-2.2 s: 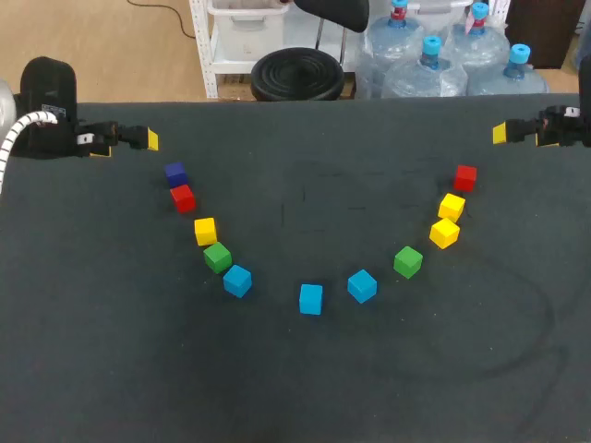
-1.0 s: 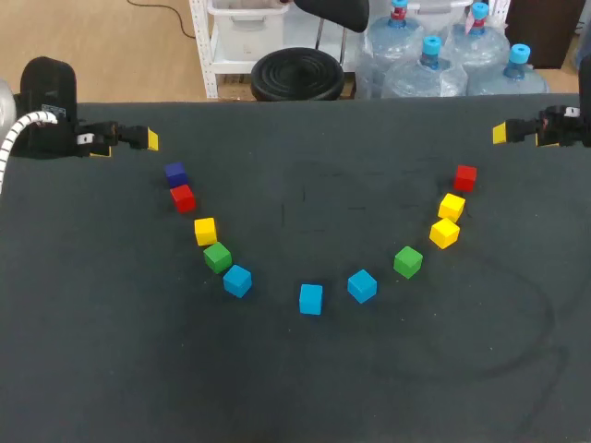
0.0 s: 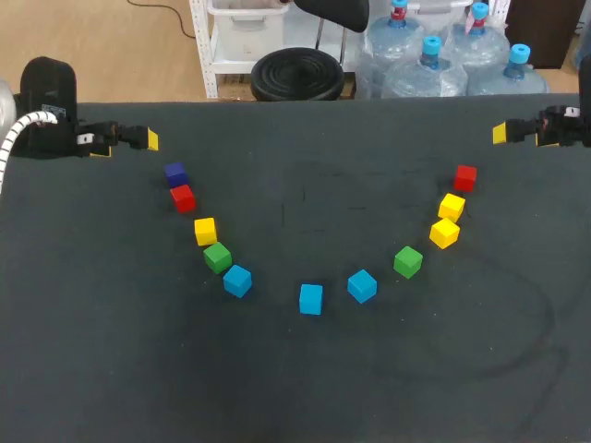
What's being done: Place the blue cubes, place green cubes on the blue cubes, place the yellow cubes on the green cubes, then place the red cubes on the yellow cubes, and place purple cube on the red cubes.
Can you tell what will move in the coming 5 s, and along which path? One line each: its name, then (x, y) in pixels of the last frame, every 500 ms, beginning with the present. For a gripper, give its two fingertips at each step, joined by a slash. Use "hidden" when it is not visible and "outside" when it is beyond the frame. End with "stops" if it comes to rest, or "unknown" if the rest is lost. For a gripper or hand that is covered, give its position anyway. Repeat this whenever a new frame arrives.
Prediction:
blue cube: (362, 286) (362, 286) (362, 286) (362, 286) (362, 286) (362, 286) (362, 286) (362, 286) (362, 286) (362, 286) (355, 275)
robot's right gripper: (497, 139)/(538, 142) (497, 139)/(538, 142) (497, 139)/(538, 142) (473, 142)/(510, 124) (414, 214)/(437, 171) (400, 268)/(402, 213) (402, 288)/(387, 239) (382, 314)/(364, 268) (375, 314)/(355, 269) (374, 313)/(353, 267) (370, 300)/(360, 275)

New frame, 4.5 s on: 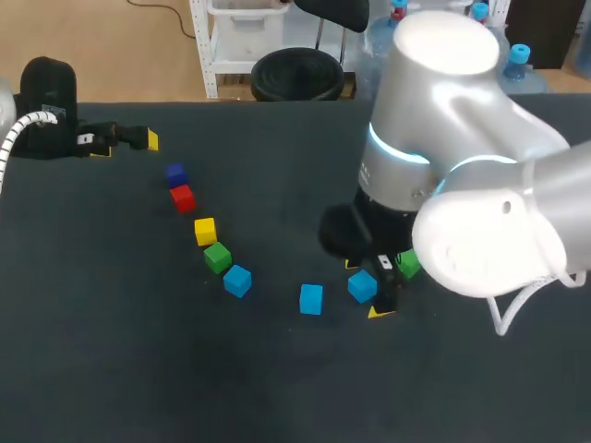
blue cube: (362, 286) (355, 275) (347, 264) (343, 246) (344, 228) (346, 224) (346, 222) (346, 222) hidden hidden hidden
robot's right gripper: (374, 313)/(353, 267) (370, 300)/(360, 275) (363, 282)/(361, 267) (341, 251)/(340, 236) (350, 229)/(349, 216) (350, 229)/(350, 216) (345, 228)/(353, 193) (345, 241)/(359, 204) (336, 290)/(349, 245) (329, 332)/(330, 282) (318, 334)/(316, 285)

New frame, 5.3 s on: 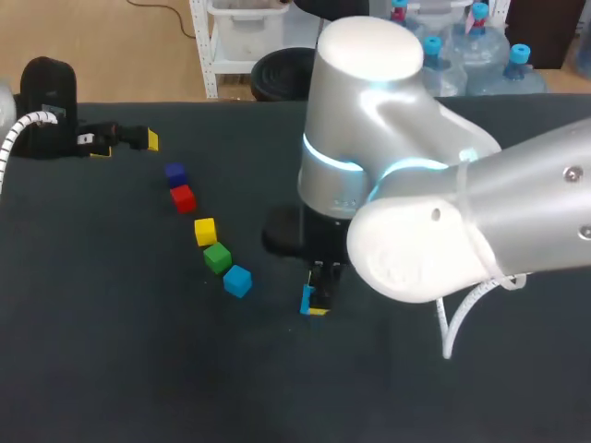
blue cube: (311, 299) (310, 300) (310, 300) (310, 300) (310, 300) (310, 300) (310, 300) (311, 298) (314, 292) (317, 285) (320, 279)
robot's right gripper: (317, 313)/(317, 287) (314, 312)/(313, 271) (321, 327)/(318, 276) (316, 322)/(313, 273) (315, 303)/(314, 286) (318, 288)/(318, 287) (318, 308)/(316, 280) (321, 334)/(316, 287) (317, 331)/(313, 284) (316, 315)/(314, 294) (322, 290)/(321, 273)

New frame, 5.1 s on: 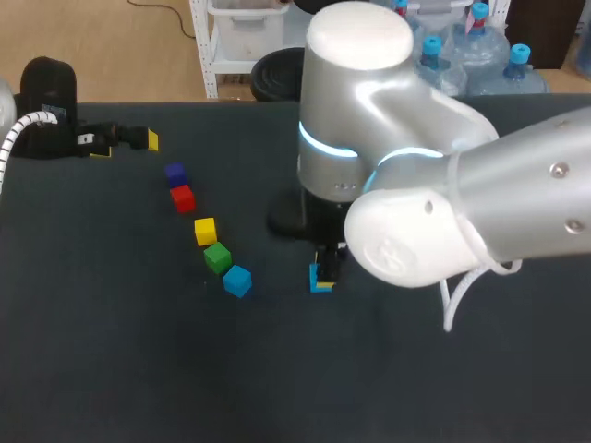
blue cube: (320, 278) (317, 246) (318, 230) (323, 228) stops
robot's right gripper: (324, 285)/(323, 269) (320, 247)/(318, 232) (322, 232)/(320, 219) (328, 232)/(326, 219) (328, 230)/(327, 218) (327, 231)/(326, 217) (323, 217)/(319, 184) (327, 241)/(320, 201) (326, 241)/(321, 201) (324, 237)/(319, 204) (323, 228)/(322, 211)

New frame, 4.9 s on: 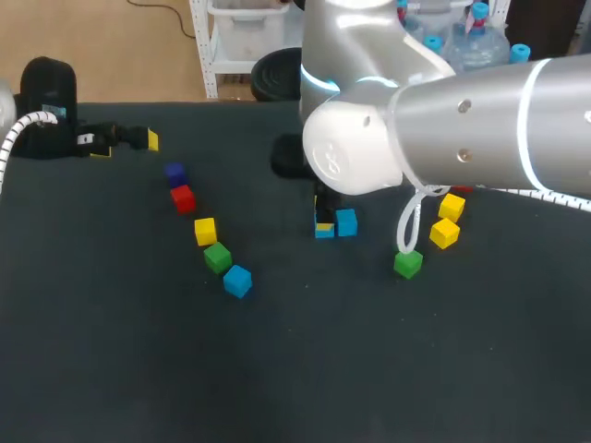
robot's right gripper: (323, 228)/(322, 211) (322, 228)/(321, 212) (322, 229)/(321, 216) (320, 231)/(319, 218) (322, 230)/(320, 217) (324, 229)/(322, 216) (321, 236)/(319, 208) (310, 213)/(321, 176) (306, 240)/(323, 201) (314, 210)/(341, 173) (357, 159)/(387, 123)

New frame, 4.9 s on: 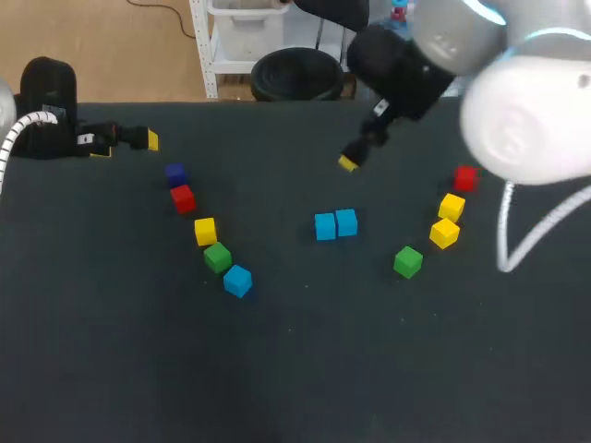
robot's left gripper: (109, 151)/(152, 145) (109, 151)/(152, 145) (109, 151)/(152, 145) (109, 151)/(152, 145) (109, 151)/(152, 145) (154, 128)/(195, 143) (205, 159)/(232, 193) (224, 181)/(231, 221) (252, 187)/(239, 229) (246, 217)/(230, 266) (248, 243)/(213, 289)
robot's right gripper: (349, 164)/(378, 128) (403, 145)/(437, 111) (447, 131)/(485, 101) (461, 129)/(501, 101) stops

